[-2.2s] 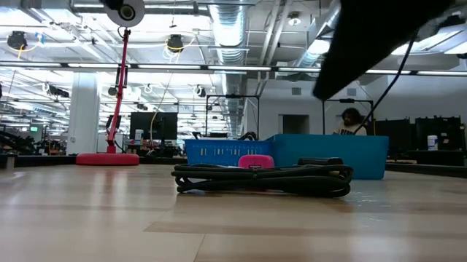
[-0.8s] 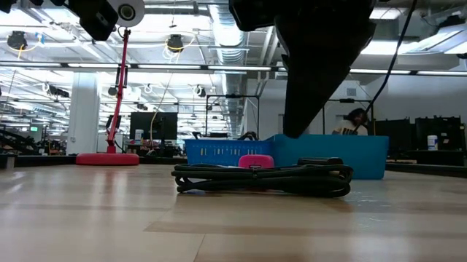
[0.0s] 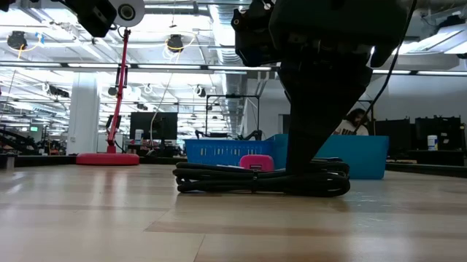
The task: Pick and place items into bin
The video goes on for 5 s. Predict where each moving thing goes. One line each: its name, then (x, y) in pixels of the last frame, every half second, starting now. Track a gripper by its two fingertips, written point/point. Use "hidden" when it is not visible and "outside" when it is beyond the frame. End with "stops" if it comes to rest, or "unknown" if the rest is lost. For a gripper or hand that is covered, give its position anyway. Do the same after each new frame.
black coiled cable: (262, 179) (261, 181) (259, 183) (259, 183) (252, 147) (268, 88) (279, 73) (304, 99) (329, 124) hidden hidden
robot's right gripper: (297, 175)/(298, 174) (296, 180)/(296, 179) (300, 200)/(300, 198) (306, 210)/(306, 210) (295, 171)/(295, 171) (307, 66)/(307, 66) (288, 76)/(289, 76) (311, 117)/(311, 116) (314, 119)/(318, 114) (309, 119)/(314, 111) (267, 111)/(273, 109)

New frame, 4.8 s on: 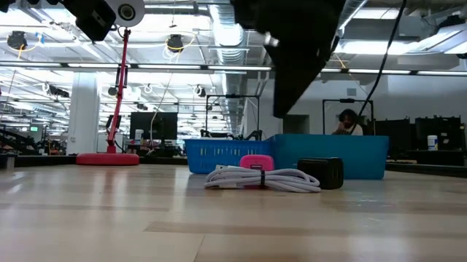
white coiled cable: (263, 179) (263, 179) (263, 179) (263, 179) (263, 179) (262, 179) (262, 179) (272, 156) (284, 106) (293, 97) (297, 118)
robot's right gripper: (278, 116)/(283, 113) (269, 122)/(275, 120) (281, 122)/(286, 122) (294, 125)/(298, 127) (287, 145)/(291, 144) (287, 169)/(291, 165) (285, 191)/(289, 187) (285, 186)/(285, 186) (284, 106)/(284, 105) (297, 96)/(298, 95) (294, 105)/(299, 99)

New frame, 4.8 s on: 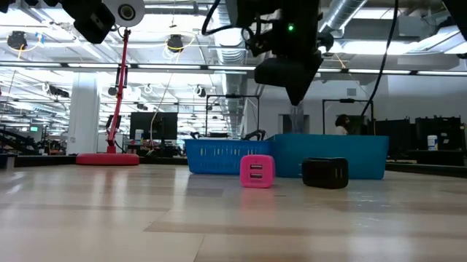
white coiled cable: (297, 118) hidden hidden (306, 148) stops
robot's left gripper: outside outside outside outside outside (109, 0)/outside (117, 21)/(105, 2) (122, 21)/(111, 3) (137, 37)/(133, 25) (131, 16)/outside (172, 39)/(151, 33)
robot's right gripper: (295, 104)/(299, 100) (291, 99)/(296, 92) (301, 90)/(304, 83) (217, 60)/(219, 63) outside outside outside (388, 2)/(372, 20) (404, 56)/(383, 69) (410, 37)/(389, 55) (439, 20)/(411, 44)

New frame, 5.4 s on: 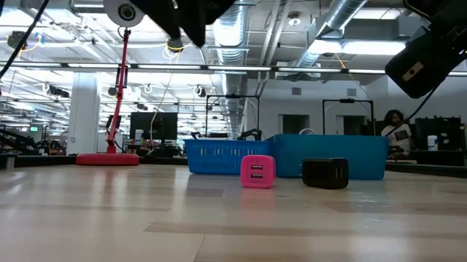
robot's left gripper: (200, 46)/(179, 40) (203, 82)/(177, 84) (244, 58)/(218, 62) (256, 55)/(231, 57) (263, 68)/(238, 71) (268, 76)/(248, 82) (264, 63)/(224, 72) (264, 100)/(226, 110) (264, 124)/(225, 134) (265, 123)/(227, 134) (278, 118)/(241, 131)
robot's right gripper: (437, 20)/(412, 46) (439, 22)/(413, 47) (444, 21)/(417, 47) (445, 20)/(418, 47) (446, 20)/(419, 46) (446, 20)/(419, 46) (447, 27)/(420, 52) (448, 27)/(420, 53) (455, 31)/(426, 56) stops

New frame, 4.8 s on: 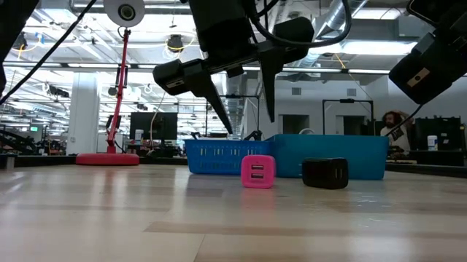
robot's left gripper: (271, 121)/(233, 133) (289, 112)/(252, 128) (298, 96)/(261, 112) (310, 85)/(272, 103) (326, 94)/(286, 113) (306, 114)/(267, 128) (295, 123)/(264, 132) (267, 137)/(248, 139) (263, 138)/(250, 138) stops
robot's right gripper: (456, 31)/(427, 56) outside/(435, 55) outside/(440, 55) outside/(440, 55) outside/(441, 55) outside/(441, 56) outside/(441, 56) outside/(441, 57) outside/(442, 62) outside/(444, 68) outside/(444, 68)

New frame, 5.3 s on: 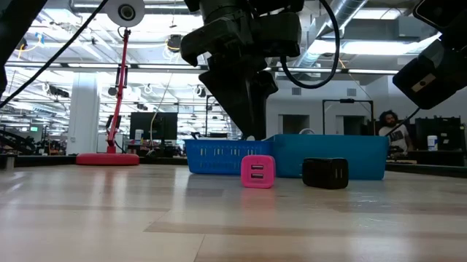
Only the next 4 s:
robot's left gripper: (263, 138)/(251, 135) (263, 145)/(255, 139) (266, 149)/(260, 143) (267, 149)/(260, 144) (266, 162)/(258, 159) (268, 166)/(260, 163) stops

